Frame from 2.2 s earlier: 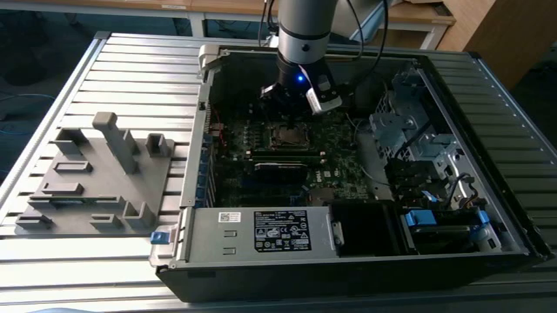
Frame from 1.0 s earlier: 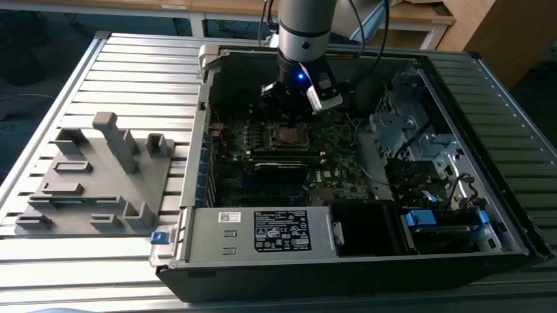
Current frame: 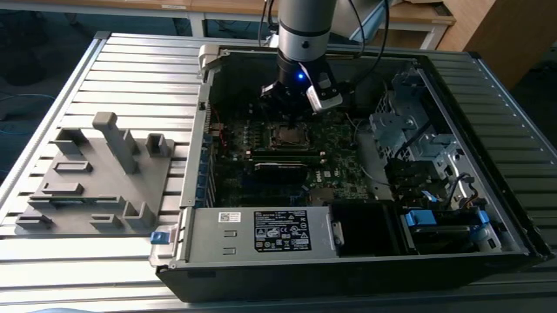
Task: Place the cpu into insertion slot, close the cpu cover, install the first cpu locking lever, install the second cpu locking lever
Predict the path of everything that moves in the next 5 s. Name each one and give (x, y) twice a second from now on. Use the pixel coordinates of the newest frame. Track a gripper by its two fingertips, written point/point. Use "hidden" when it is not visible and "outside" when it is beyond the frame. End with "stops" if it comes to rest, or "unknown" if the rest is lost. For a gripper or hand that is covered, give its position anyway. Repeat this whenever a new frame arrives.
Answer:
gripper: (293, 129)/(293, 129) (293, 129)/(293, 129) (293, 129)/(293, 129) (295, 121)/(294, 121) (295, 120)/(294, 120) (295, 118)/(295, 118) (295, 117)/(295, 117) (295, 115)/(295, 115) stops

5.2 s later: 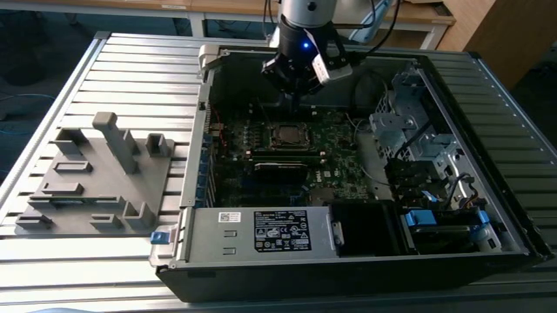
gripper: (296, 110)/(296, 110) (296, 111)/(296, 111) (296, 111)/(296, 111) (295, 111)/(295, 111) (294, 111)/(294, 111) (293, 111)/(292, 111) (291, 111)/(291, 111) (290, 111)/(290, 111) (288, 111)/(288, 111) stops

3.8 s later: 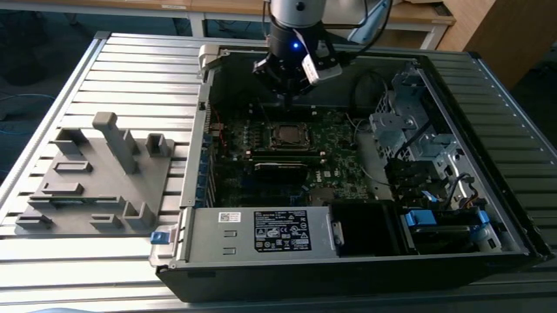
gripper: (289, 111)/(289, 111) (287, 111)/(287, 111) (286, 111)/(285, 111) (284, 111)/(284, 111) (283, 111)/(282, 111) (280, 111)/(280, 111) (278, 111)/(278, 111) (277, 111)/(276, 111) (275, 111)/(275, 111) stops

